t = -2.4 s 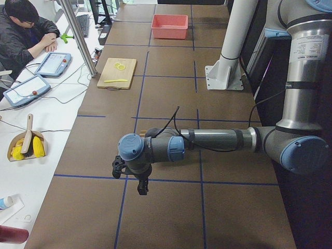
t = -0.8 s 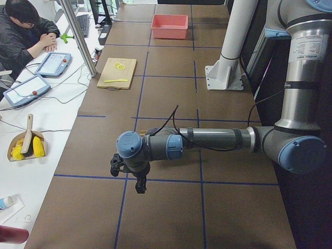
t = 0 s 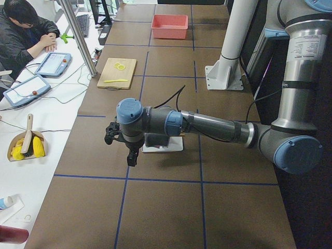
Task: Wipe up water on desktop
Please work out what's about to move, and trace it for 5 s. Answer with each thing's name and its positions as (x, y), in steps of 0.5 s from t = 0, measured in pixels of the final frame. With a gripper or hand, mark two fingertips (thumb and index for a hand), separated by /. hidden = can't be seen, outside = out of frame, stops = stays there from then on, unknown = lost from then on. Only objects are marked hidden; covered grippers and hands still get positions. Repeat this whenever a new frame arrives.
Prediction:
dark grey cloth: (157, 138) (157, 138) (157, 138) (157, 138) (157, 138) (157, 138) (157, 138) (156, 137) (156, 136) (153, 130) (148, 114)
robot's left gripper: (135, 165)/(140, 147) (140, 148)/(142, 130) (148, 143)/(148, 126) (152, 142)/(152, 127) (156, 140)/(156, 125) (156, 142)/(156, 128) (156, 141)/(156, 131) (156, 137)/(156, 134) (157, 135)/(157, 134) (153, 131)/(153, 131) (149, 120)/(149, 119)

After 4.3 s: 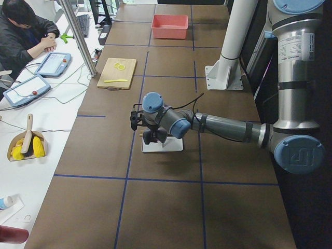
dark grey cloth: (155, 136) (150, 120) (145, 104) (145, 89) (146, 75) (145, 68) (144, 62) (145, 57) (148, 54) (152, 53) (156, 51)
hand on the left: (52, 37)/(56, 42) (52, 37)/(56, 41) (52, 36)/(56, 41) (50, 35)/(53, 39) (47, 34)/(49, 36) (46, 32)/(48, 34) (45, 31)/(48, 33) (45, 34)/(48, 35) stops
robot's left gripper: (155, 133)/(155, 132) (151, 127)/(151, 126) (143, 101)/(143, 100) (140, 77)/(140, 76) (144, 68)/(143, 67) (143, 61)/(143, 60) (141, 56)/(141, 55) (143, 52)/(143, 52) (145, 48)/(144, 48) (148, 47)/(147, 46) (153, 46)/(153, 45)
robot's right gripper: (164, 2)/outside (164, 2)/outside (163, 1)/outside (158, 1)/outside (149, 3)/(147, 1) (143, 17)/(140, 14) (151, 35)/(146, 31) (157, 46)/(151, 40) (162, 49)/(155, 43) (165, 52)/(159, 46) (166, 52)/(159, 46)

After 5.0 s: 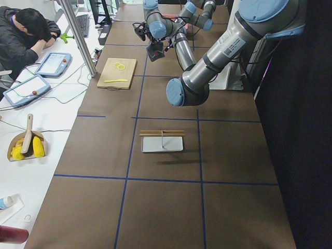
dark grey cloth: (156, 51) (156, 52) (156, 52) (156, 52) (157, 53) (160, 54) (163, 54) (167, 53) (172, 52) (176, 50) (175, 52)
robot's left gripper: (153, 46)/(153, 45) (153, 47)/(153, 46) (153, 47)/(153, 47) (153, 47)/(153, 47) (154, 47)/(153, 45) (155, 49)/(148, 41) (151, 52)/(144, 42) (144, 63)/(137, 51) (141, 72)/(135, 59) (138, 87)/(135, 72) (138, 98)/(136, 83)
robot's right gripper: (166, 52)/(159, 46) (165, 52)/(160, 48) (164, 52)/(161, 49) (163, 51)/(163, 51) (164, 50)/(164, 50) (164, 50)/(164, 50) (164, 46)/(164, 46) (163, 43)/(163, 43) (166, 38)/(166, 38) (176, 43)/(176, 43) (178, 46)/(178, 46)

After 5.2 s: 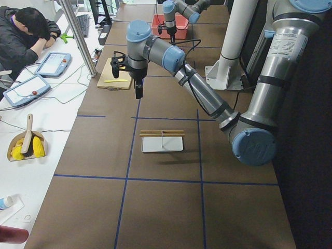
dark grey cloth: (174, 52) hidden hidden hidden (163, 52) (168, 54) (174, 57) (176, 58) (169, 53) (162, 47) (154, 40)
robot's left gripper: (138, 98)/(137, 83) (140, 97)/(139, 82) (141, 97)/(139, 82) (141, 99)/(140, 84) (142, 112)/(142, 97) (141, 119)/(142, 104) (140, 120)/(141, 105) (140, 118)/(141, 103) (140, 117)/(141, 102) (141, 118)/(142, 103) (141, 121)/(142, 106)
robot's right gripper: (176, 47)/(176, 47) (164, 51)/(164, 50) (156, 45)/(156, 45) (154, 44)/(154, 43) (161, 51)/(161, 51) (176, 58)/(176, 58) (188, 62)/(188, 62) (177, 59)/(177, 59) (166, 52)/(166, 52) (158, 48)/(158, 48) (150, 41)/(150, 41)

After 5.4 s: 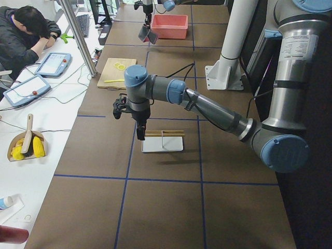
dark grey cloth: (148, 34) (158, 20) (166, 13) (168, 22) (168, 26) stops
robot's left gripper: (143, 137)/(144, 122) (142, 159)/(145, 142) (139, 167)/(143, 151) (139, 168)/(143, 151) (139, 168)/(143, 151) (140, 169)/(144, 153) (143, 173)/(146, 156) (145, 177)/(148, 159) (151, 187)/(154, 168) stops
robot's right gripper: (149, 31)/(149, 31) (158, 14)/(158, 14) (168, 4)/(168, 4) (170, 5)/(170, 5) (169, 7)/(169, 3) (164, 5)/(164, 0) stops

